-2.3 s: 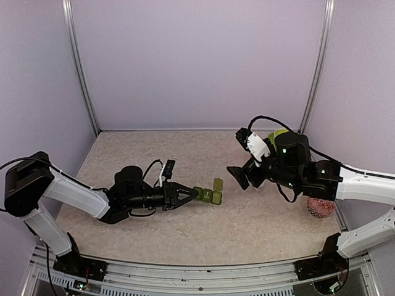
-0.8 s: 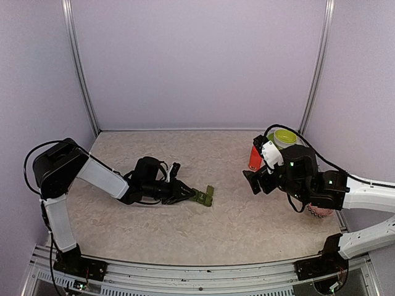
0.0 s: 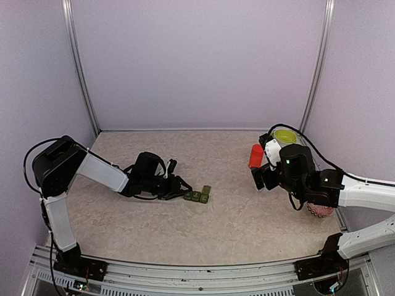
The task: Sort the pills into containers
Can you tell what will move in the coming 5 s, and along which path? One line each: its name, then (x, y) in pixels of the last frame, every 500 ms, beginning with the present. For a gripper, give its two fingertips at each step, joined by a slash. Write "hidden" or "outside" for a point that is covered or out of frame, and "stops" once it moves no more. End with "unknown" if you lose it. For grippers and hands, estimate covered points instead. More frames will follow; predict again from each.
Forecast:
white pill bottle: (259, 184) (259, 184) (259, 184) hidden hidden (257, 185) (244, 187) (227, 203) (221, 210) stops
white bottle cap: hidden hidden hidden hidden hidden hidden (241, 183) (227, 199) hidden hidden hidden
robot's left gripper: (184, 193)/(191, 189) (178, 182)/(188, 177) (167, 161)/(180, 155) (152, 171)/(167, 166) (151, 175)/(166, 170) (153, 177)/(168, 172) (154, 179)/(169, 175) (156, 180)/(171, 176) (155, 182)/(171, 178) (156, 183)/(171, 180) (162, 183)/(178, 182)
robot's right gripper: (252, 168)/(277, 155) (256, 169)/(280, 159) (257, 172)/(280, 165) (254, 178)/(274, 172) (254, 179)/(267, 176) (254, 180)/(260, 179) (243, 180)/(248, 178) (222, 200)/(227, 195) (215, 209)/(219, 204) (215, 209)/(219, 204) (212, 208)/(225, 194)

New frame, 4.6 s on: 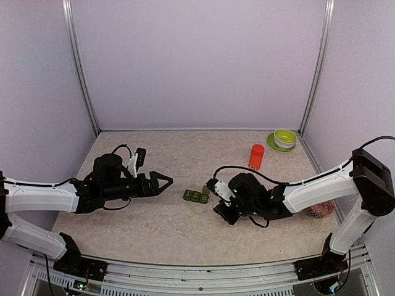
white pill bottle: (220, 211) (220, 211) (220, 211) (220, 211) hidden hidden hidden hidden (219, 200) (228, 198) (233, 198)
white bottle cap: hidden hidden (220, 207) hidden hidden hidden hidden hidden (216, 196) (223, 193) (228, 192)
robot's left gripper: (157, 183)/(172, 181) (167, 182)/(184, 183) (196, 186)/(214, 196) (205, 192)/(224, 205) (213, 199)/(229, 212) (216, 201)/(228, 211) (217, 204)/(224, 209) (217, 203)/(222, 208) (216, 192)/(221, 195) (222, 190)/(225, 195) (228, 189)/(230, 194)
robot's right gripper: (214, 210)/(220, 203) (214, 206)/(231, 188) (247, 187)/(270, 177) (258, 189)/(281, 181) (259, 193)/(281, 186) (259, 195)/(281, 188) (259, 195)/(280, 188) (255, 199)/(275, 190) (246, 203)/(260, 186) (240, 208)/(246, 189) (235, 214)/(237, 196)

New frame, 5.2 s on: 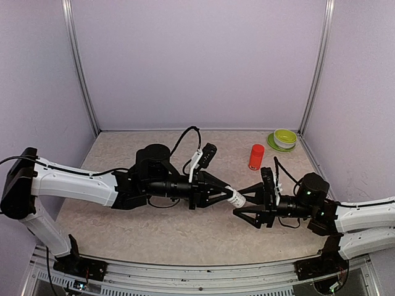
white pill bottle: (235, 197) (236, 198) (235, 200) (236, 198) (236, 198) (235, 198) (235, 197) (232, 200) (226, 209) (225, 211) (230, 203)
white bottle cap: (230, 192) (231, 193) (230, 195) (230, 194) (230, 194) (230, 194) (230, 194) (227, 197) (220, 207) (219, 209) (223, 200)
robot's left gripper: (230, 189)/(231, 193) (231, 190)/(233, 194) (230, 192)/(232, 197) (230, 192)/(232, 196) (230, 191)/(232, 195) (229, 190)/(231, 195) (220, 187)/(222, 204) (220, 197)/(219, 219) (220, 200)/(218, 218) (220, 203)/(219, 213) (221, 195)/(223, 201)
robot's right gripper: (234, 212)/(235, 195) (235, 205)/(236, 192) (234, 206)/(234, 193) (233, 205)/(235, 191) (233, 205)/(235, 190) (232, 203)/(233, 195) (235, 204)/(235, 196) (234, 207)/(232, 199) (228, 216)/(225, 210) (227, 217)/(224, 211) (228, 209)/(227, 201)

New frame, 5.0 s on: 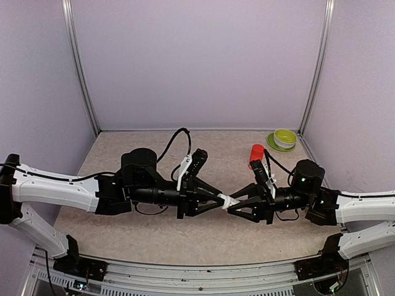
white pill bottle: (230, 203) (229, 193) (218, 198) (214, 192) (215, 186) (222, 178) (228, 175) (226, 183) (222, 188) (219, 191) (221, 185)
white bottle cap: (223, 200) (223, 189) (212, 194) (209, 187) (210, 182) (218, 173) (223, 170) (220, 179) (217, 184) (213, 187) (215, 181)
robot's left gripper: (221, 196)/(223, 202) (221, 187)/(228, 193) (220, 173)/(228, 181) (221, 172)/(227, 181) (221, 171)/(227, 180) (220, 172)/(226, 181) (216, 173)/(222, 182) (215, 171)/(220, 180) (217, 173)/(220, 182) stops
robot's right gripper: (228, 210)/(227, 202) (226, 202)/(227, 193) (219, 205)/(220, 197) (213, 199)/(213, 192) (215, 190)/(218, 184) (221, 184)/(224, 178) (227, 182)/(230, 175) (226, 190)/(227, 182) (220, 196)/(222, 188) (218, 196)/(219, 189) (220, 192)/(222, 185)

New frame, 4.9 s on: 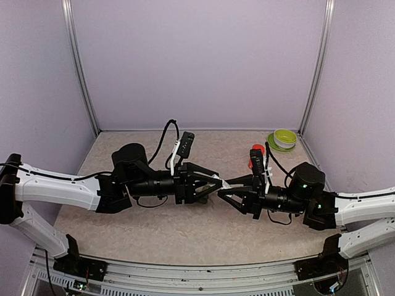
white pill bottle: (221, 185) (222, 185) (224, 187) (230, 189) (240, 185) (240, 187) (237, 190) (233, 193) (230, 195) (226, 195) (220, 193)
white bottle cap: (215, 181) (216, 180) (216, 179) (206, 173) (172, 183) hidden hidden hidden hidden (162, 202) (162, 202)
robot's left gripper: (218, 176)/(221, 183) (217, 175)/(220, 181) (217, 175)/(219, 179) (208, 169)/(212, 170) (170, 180)/(176, 181) (157, 193)/(164, 194) (158, 199)/(165, 200) (157, 199)/(169, 200) (161, 186)/(177, 187) (172, 185)/(187, 187) (176, 187)/(191, 190)
robot's right gripper: (219, 192)/(222, 185) (221, 191)/(223, 184) (221, 192)/(223, 185) (229, 195)/(231, 187) (239, 191)/(241, 182) (237, 195)/(240, 186) (237, 196)/(239, 187) (234, 198)/(237, 189) (225, 202)/(228, 194) (224, 200)/(227, 193) (216, 196)/(219, 190)

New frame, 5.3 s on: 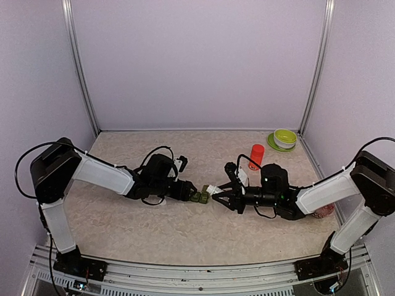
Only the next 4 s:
white pill bottle: (217, 192) (214, 197) stops
robot's right gripper: (214, 196)/(217, 190) (212, 200)/(215, 194) (210, 198)/(213, 192) (210, 198)/(214, 193) stops

